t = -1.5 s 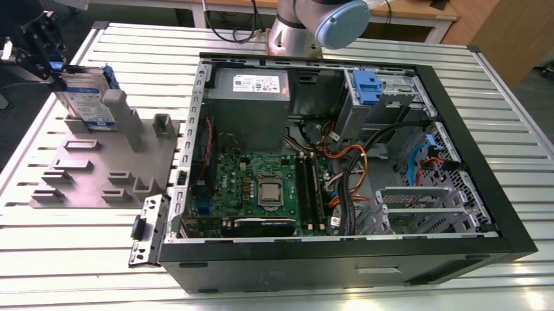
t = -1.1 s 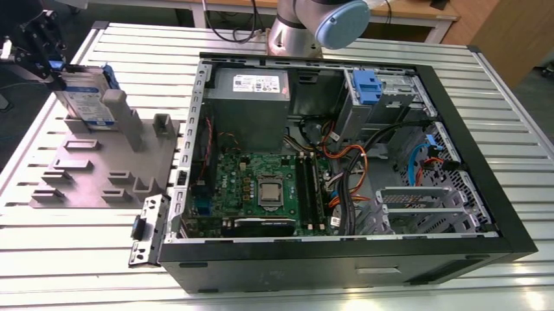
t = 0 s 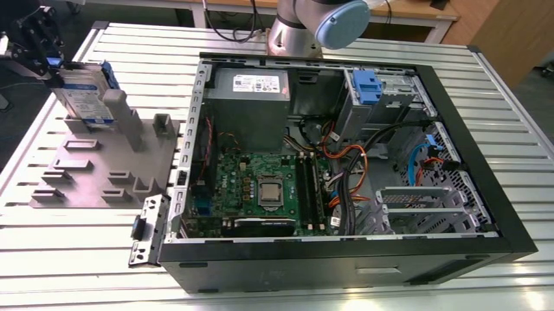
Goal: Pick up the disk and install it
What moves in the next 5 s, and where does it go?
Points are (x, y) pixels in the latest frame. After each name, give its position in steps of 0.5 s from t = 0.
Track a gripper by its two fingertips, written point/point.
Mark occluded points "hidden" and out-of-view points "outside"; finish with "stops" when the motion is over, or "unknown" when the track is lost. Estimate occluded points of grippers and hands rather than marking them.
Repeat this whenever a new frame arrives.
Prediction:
hard disk in blue caddy: (90, 96) (90, 96) (89, 94) (87, 92) (85, 89) (84, 86) (82, 84) (81, 81) (80, 79) stops
gripper: (64, 77)/(58, 87) (64, 76)/(58, 87) (63, 74)/(57, 85) (62, 72)/(55, 82) (60, 69)/(54, 79) (58, 66)/(51, 76) (56, 63)/(49, 73) (55, 60)/(47, 70) (53, 57)/(46, 67) stops

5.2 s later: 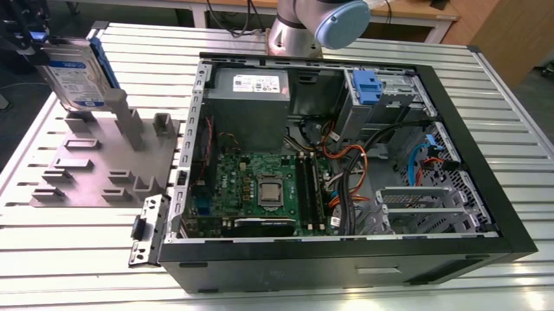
hard disk in blue caddy: (79, 75) (78, 75) (78, 74) (77, 73) (77, 72) (76, 71) (75, 69) (74, 68) stops
gripper: (51, 54)/(44, 64) (50, 53)/(43, 63) (50, 52)/(43, 63) (49, 51)/(41, 61) (49, 50)/(41, 61) (48, 48)/(40, 59) (46, 46)/(38, 56) (45, 45)/(38, 55) stops

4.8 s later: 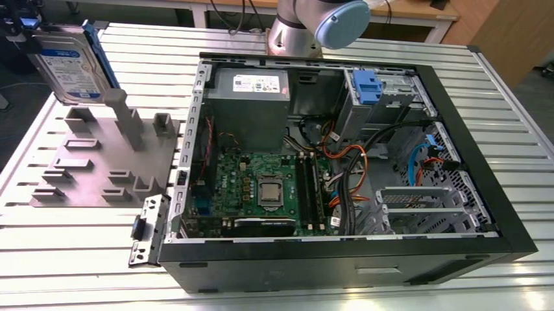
hard disk in blue caddy: (73, 65) (72, 64) (71, 63) (71, 62) (68, 58) (68, 57) (67, 55) (65, 53) (65, 52) stops
gripper: (44, 42)/(36, 53) (44, 42)/(35, 52) (43, 41)/(35, 51) (42, 39)/(34, 49) (39, 35)/(31, 45) (39, 34)/(30, 44) (38, 32)/(29, 42) (36, 30)/(27, 40) (35, 28)/(27, 39) stops

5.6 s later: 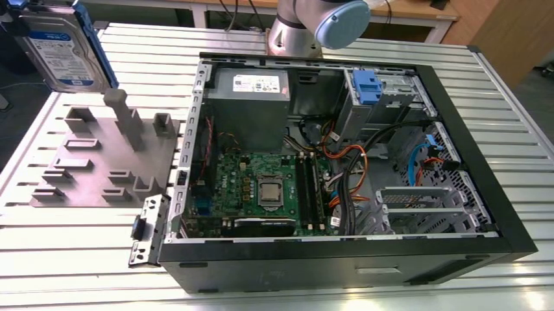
gripper: (33, 25)/(25, 36) (33, 25)/(24, 35) (33, 24)/(24, 34) (32, 23)/(23, 33) (31, 22)/(22, 32) (31, 21)/(21, 31) (30, 19)/(21, 30) (29, 19)/(20, 29) stops

